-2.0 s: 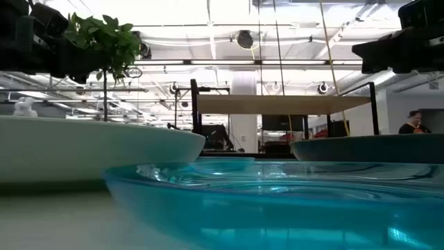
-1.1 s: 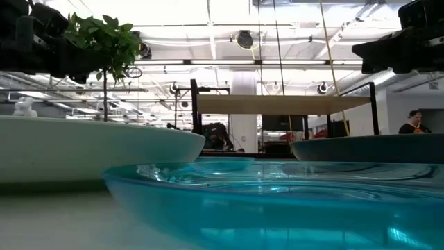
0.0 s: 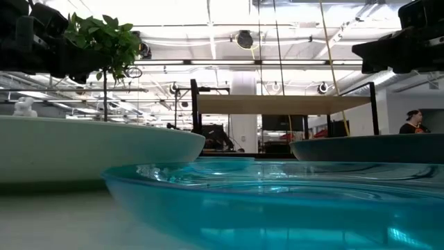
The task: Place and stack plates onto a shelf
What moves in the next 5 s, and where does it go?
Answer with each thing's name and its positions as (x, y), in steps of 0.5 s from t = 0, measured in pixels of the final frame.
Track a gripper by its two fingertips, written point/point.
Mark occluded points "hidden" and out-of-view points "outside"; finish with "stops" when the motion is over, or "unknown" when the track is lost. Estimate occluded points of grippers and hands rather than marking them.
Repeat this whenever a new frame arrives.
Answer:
robot's left gripper: (111, 60)/(111, 60) (111, 60)/(111, 60) (111, 60)/(111, 60) (111, 60)/(111, 60) (111, 60)/(111, 60) (111, 60)/(111, 60) (111, 60)/(111, 60) (111, 64)/(111, 64) (110, 42)/(110, 42) outside outside
robot's right gripper: (356, 48)/(356, 48) (356, 49)/(356, 49) (356, 49)/(356, 49) (356, 48)/(356, 48) (356, 48)/(356, 48) (351, 20)/(351, 20) outside outside outside outside (327, 10)/(327, 10)

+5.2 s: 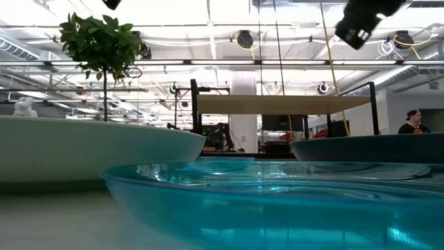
dark grey plate: (390, 150) (390, 150) (389, 150) (387, 148) (384, 147) (372, 120) (346, 55) (325, 28) (308, 26) (305, 21) (306, 47)
robot's left gripper: outside (154, 18)/(154, 18) (169, 28)/(169, 27) (170, 26)/(170, 26) (171, 26)/(171, 25) (171, 25)/(171, 25) (171, 25)/(171, 25) (171, 25)/(171, 25) (171, 25)/(171, 25) (169, 23)/(169, 22) (174, 15)/(174, 15)
robot's right gripper: (342, 27)/(342, 27) (433, 62)/(433, 62) outside outside outside outside (427, 5)/(427, 5) (380, 7)/(380, 7) (346, 12)/(346, 12) (329, 6)/(329, 6) (319, 31)/(319, 31)

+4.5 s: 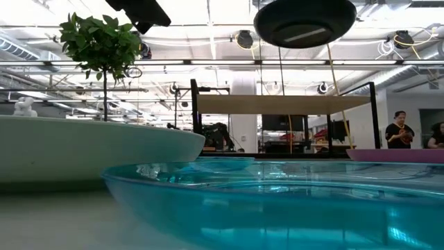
dark grey plate: (305, 21) (306, 47) (307, 77) (307, 89) stops
robot's left gripper: (169, 23)/(169, 22) (174, 15)/(174, 15) (174, 16)/(174, 16) (173, 17)/(173, 17) (173, 17)/(173, 17) (172, 17)/(172, 16) (168, 12)/(167, 12) (133, 26)/(133, 26) (34, 67)/(34, 67) outside outside
robot's right gripper: (329, 6)/(329, 6) (319, 31)/(319, 31) (321, 70)/(321, 70) (321, 88)/(321, 88) (321, 81)/(321, 81) (322, 81)/(321, 81) (325, 81)/(323, 80) (323, 57)/(322, 59) outside outside/(339, 9) outside/(340, 8)

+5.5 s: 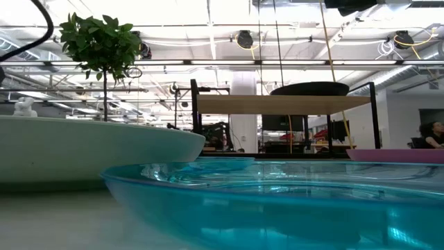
translucent pink plate: hidden hidden hidden hidden hidden hidden hidden (43, 12) (107, 25) (187, 42) (227, 56)
robot's left gripper: outside outside outside outside outside outside outside (19, 34)/(19, 34) (140, 17)/(140, 17) (186, 39)/(186, 39) (203, 52)/(203, 52)
robot's right gripper: outside/(328, 5) outside/(323, 6) (337, 8)/(325, 15) (338, 11)/(326, 18) (338, 11)/(327, 18) (338, 11)/(327, 18) stops

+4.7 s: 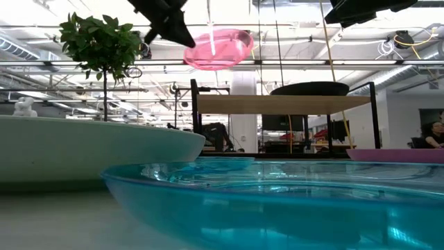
translucent pink plate: (219, 49) (232, 60) (232, 65) (235, 77) (237, 87) (237, 93) stops
robot's left gripper: (195, 46)/(195, 46) (207, 58)/(207, 58) (208, 64)/(208, 64) (212, 82)/(212, 82) (209, 84)/(211, 83) (209, 85)/(211, 84) (207, 61)/(209, 60) (176, 36)/(176, 34) (139, 27)/(137, 24) (101, 22)/(97, 18) (98, 21)/(93, 17)
robot's right gripper: (340, 13)/(328, 20) (341, 15)/(329, 22) (341, 15)/(329, 22) (342, 16)/(330, 23) (346, 14)/(333, 21) (345, 14)/(333, 21) (347, 23)/(335, 30) (366, 68)/(357, 75) (437, 107)/(425, 112) outside/(440, 129) outside

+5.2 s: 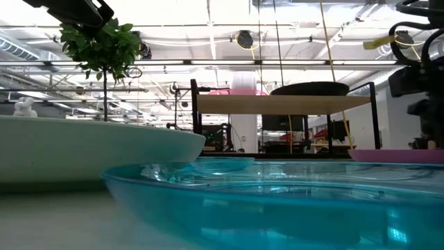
purple plate: (413, 157) (409, 147) (400, 132) (379, 96) (359, 51) (341, 32) (324, 22) (314, 39) (309, 61) (309, 78) (310, 83)
robot's left gripper: (98, 22)/(93, 17) (99, 22)/(93, 18) (103, 23)/(98, 20) (105, 24)/(101, 21) (111, 27)/(107, 24) (122, 58)/(118, 56) (155, 72)/(153, 71) (167, 88)/(165, 88) stops
robot's right gripper: outside outside (432, 108)/(432, 108) (409, 72)/(409, 72) (383, 21)/(383, 21) outside (345, 5)/(345, 5) (322, 25)/(322, 25) (311, 56)/(311, 56) (311, 76)/(311, 76) (310, 80)/(310, 80)

